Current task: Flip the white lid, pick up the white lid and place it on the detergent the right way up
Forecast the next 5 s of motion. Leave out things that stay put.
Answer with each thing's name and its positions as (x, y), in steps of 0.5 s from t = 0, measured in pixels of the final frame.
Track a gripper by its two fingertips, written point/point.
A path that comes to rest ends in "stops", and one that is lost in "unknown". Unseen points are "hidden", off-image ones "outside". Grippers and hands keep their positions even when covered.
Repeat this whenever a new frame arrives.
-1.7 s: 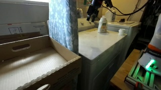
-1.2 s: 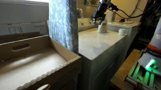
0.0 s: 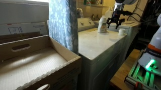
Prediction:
white lid: (122, 32) (122, 32) (122, 32) (122, 32) (121, 32) (118, 31) (114, 31) (110, 31) (108, 31) (107, 31) (107, 32)
gripper: (116, 29)/(109, 28) (119, 28)/(111, 28) (120, 28)/(113, 29) (122, 29)/(114, 30) (121, 31)/(116, 31) (116, 31)/(115, 31) (112, 29)/(111, 30) (108, 31)/(107, 32) (106, 31)/(105, 32) (105, 32)/(104, 33) (102, 32)/(100, 33)

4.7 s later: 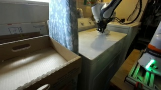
white lid: (107, 31) (107, 32) (109, 32) (110, 32) (109, 32) (107, 32) (108, 32) (109, 32) (109, 32) (110, 29) (111, 25)
gripper: (104, 32)/(102, 33) (101, 32)/(98, 33) (101, 29)/(95, 30) (106, 27)/(99, 26) (111, 26)/(104, 25) (113, 29)/(106, 28) (113, 30)/(107, 29) (113, 32)/(106, 30) (112, 34)/(107, 33) (112, 33)/(108, 32) (114, 26)/(110, 26)

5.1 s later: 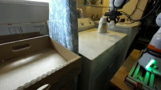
white lid: (111, 24) (111, 24) (112, 19) (112, 14) (108, 12) hidden hidden hidden hidden hidden hidden
gripper: (114, 26)/(110, 25) (114, 26)/(110, 25) (115, 20)/(110, 20) (114, 13)/(109, 14) (109, 10)/(104, 11) (107, 11)/(103, 12) (106, 10)/(101, 11) (106, 10)/(102, 11) (106, 12)/(101, 12) (107, 13)/(102, 14) (106, 14)/(102, 14)

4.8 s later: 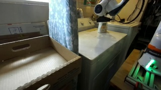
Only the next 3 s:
gripper: (107, 14)/(102, 14) (106, 14)/(102, 14) (106, 14)/(102, 14) (106, 16)/(101, 16) (107, 16)/(101, 16) (108, 12)/(101, 12) (110, 7)/(102, 7)

